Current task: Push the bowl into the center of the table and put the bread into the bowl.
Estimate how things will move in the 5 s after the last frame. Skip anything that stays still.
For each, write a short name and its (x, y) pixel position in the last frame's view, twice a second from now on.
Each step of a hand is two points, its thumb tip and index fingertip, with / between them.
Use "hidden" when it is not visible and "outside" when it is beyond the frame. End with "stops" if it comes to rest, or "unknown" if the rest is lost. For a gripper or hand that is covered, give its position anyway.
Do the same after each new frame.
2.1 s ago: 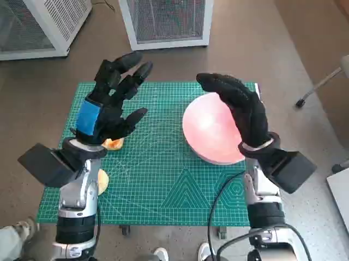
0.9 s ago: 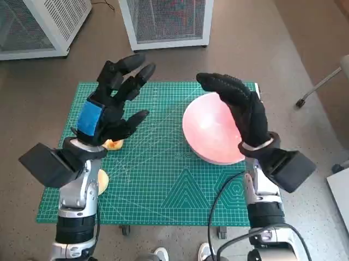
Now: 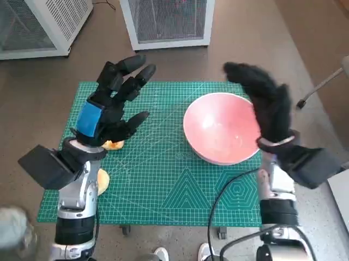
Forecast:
pink bowl: (223, 129) (223, 129) (223, 129) (223, 129) (219, 129) (202, 130) (190, 131) (181, 138) (174, 147) (171, 148) (171, 148)
left robot hand: (148, 113)/(155, 66) (148, 114)/(153, 66) (147, 113)/(152, 66) (147, 114)/(151, 67) (146, 115)/(150, 69) (143, 117)/(147, 71) (139, 119)/(143, 73) (135, 119)/(137, 74) (134, 119)/(137, 75) (133, 119)/(136, 74) (127, 117)/(129, 72)
right robot hand: (285, 85)/(225, 66) (314, 81)/(261, 61) (324, 86)/(281, 70) (309, 93)/(277, 82) (289, 98)/(264, 92) (266, 100)/(243, 98) (253, 93)/(230, 92) (243, 88)/(220, 88) (240, 86)/(216, 86) (242, 78)/(216, 77) (259, 65)/(228, 59)

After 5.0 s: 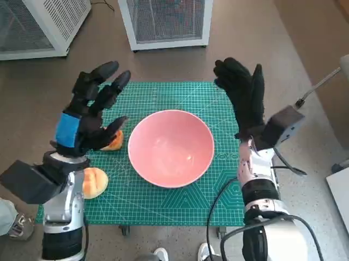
oblong bread loaf: (101, 138) (101, 138) (101, 138) (101, 138) (101, 138) (101, 138) (101, 138) (101, 138) (102, 136) (102, 133) (106, 117)
left robot hand: (127, 117)/(129, 72) (104, 121)/(98, 71) (93, 131)/(93, 82) (85, 143)/(94, 95) (85, 151)/(98, 105) (94, 152)/(107, 110) (100, 153)/(114, 112) (104, 152)/(117, 119) (105, 148)/(116, 121) (104, 144)/(115, 119) (107, 131)/(121, 103)
right robot hand: (259, 65)/(228, 59) (274, 72)/(227, 56) (280, 76)/(226, 58) (283, 81)/(226, 61) (286, 85)/(227, 63) (291, 88)/(230, 64) (291, 90)/(230, 66) (293, 94)/(231, 69) (295, 96)/(232, 71) (296, 98)/(233, 72) (297, 98)/(232, 73)

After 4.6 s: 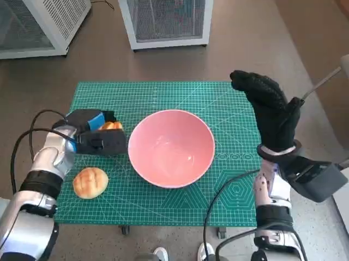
oblong bread loaf: (102, 132) (107, 113) (126, 112) (154, 130) (169, 137) (177, 132) (179, 140) (179, 152) (180, 148) (179, 145) (179, 145)
left robot hand: (104, 144)/(115, 119) (108, 128)/(122, 100) (122, 129)/(147, 99) (145, 146)/(176, 120) (154, 156)/(186, 125) (151, 159)/(186, 116) (121, 171)/(150, 112) (85, 191)/(108, 123) (77, 209)/(99, 141) (83, 208)/(102, 145) (85, 202)/(104, 143)
right robot hand: (297, 98)/(233, 73) (297, 98)/(232, 72) (296, 98)/(232, 73) (296, 98)/(232, 74) (297, 99)/(232, 75) (297, 99)/(232, 75) (296, 100)/(231, 76) (293, 101)/(229, 79) stops

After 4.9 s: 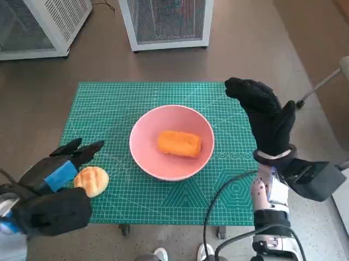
round bread bun: (91, 183) (91, 183) (90, 183) (90, 184) (89, 182) (90, 167) (104, 142) (133, 131) (161, 132) (167, 140) (171, 151)
left robot hand: (85, 203)/(104, 142) (87, 201)/(103, 149) (88, 199)/(102, 156) (89, 197)/(101, 161) (88, 194)/(101, 164) (87, 179)/(105, 151) (100, 157)/(119, 127) (130, 147)/(150, 117) (154, 144)/(179, 116) (157, 145)/(184, 112) (157, 145)/(184, 105)
right robot hand: (292, 101)/(227, 80) (295, 101)/(230, 80) (297, 101)/(231, 80) (297, 101)/(231, 80) (297, 100)/(231, 80) (297, 99)/(232, 80) (299, 100)/(233, 81) (297, 100)/(232, 82) (298, 101)/(232, 83) (300, 102)/(235, 84) (300, 103)/(235, 85)

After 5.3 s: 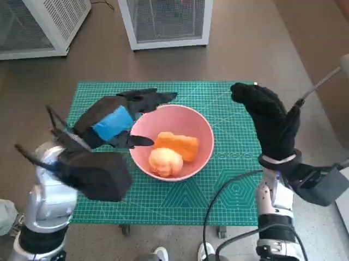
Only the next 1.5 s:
left robot hand: (153, 142)/(177, 95) (144, 129)/(153, 67) (132, 113)/(136, 55) (120, 98)/(119, 42)
right robot hand: (298, 104)/(233, 86) (302, 98)/(234, 77) (306, 87)/(233, 64) (310, 75)/(232, 50)

